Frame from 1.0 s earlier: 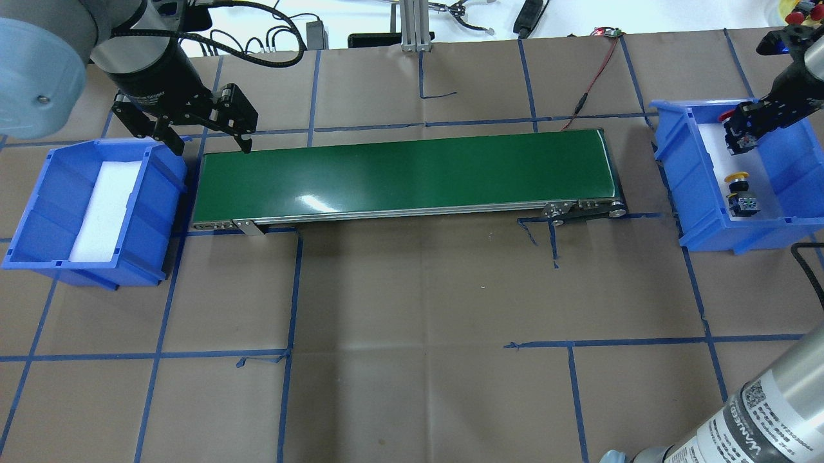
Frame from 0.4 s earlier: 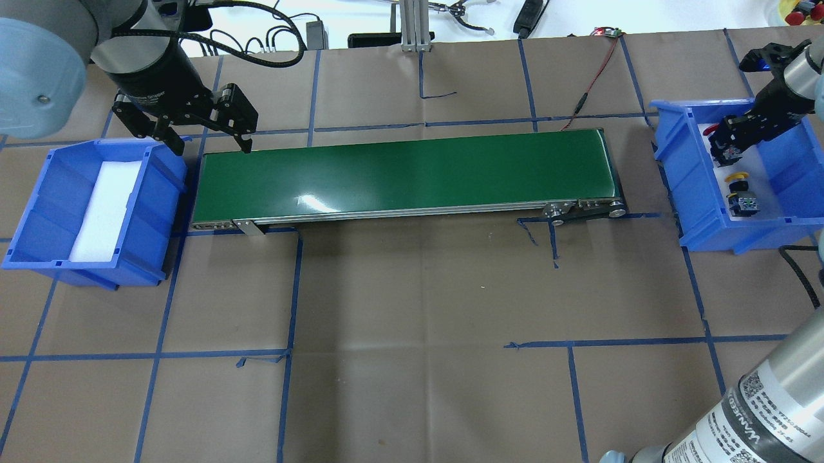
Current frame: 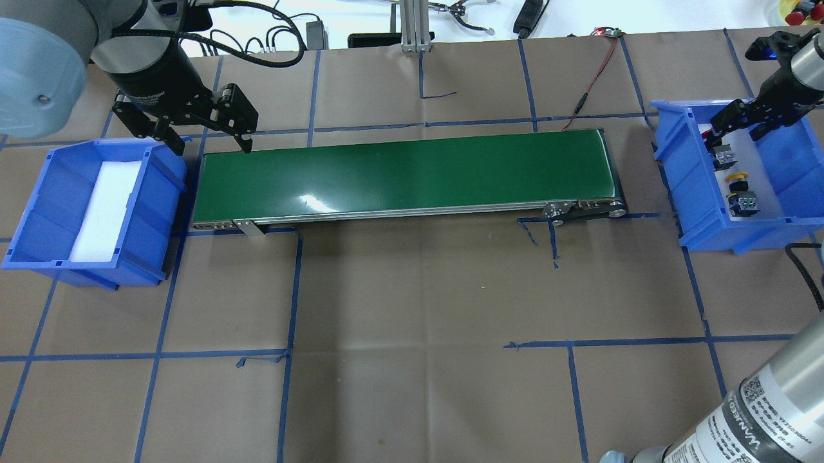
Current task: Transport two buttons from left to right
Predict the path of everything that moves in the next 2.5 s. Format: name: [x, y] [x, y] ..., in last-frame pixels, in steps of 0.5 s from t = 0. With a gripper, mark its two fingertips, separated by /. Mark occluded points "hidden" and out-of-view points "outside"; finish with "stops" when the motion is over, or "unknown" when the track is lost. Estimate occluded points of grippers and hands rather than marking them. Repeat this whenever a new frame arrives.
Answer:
robot's right gripper: [714, 137]/[755, 134] [734, 77]/[788, 75] [608, 71]/[671, 66] [535, 108]/[601, 107] [542, 124]/[610, 124] [541, 124]/[609, 124]

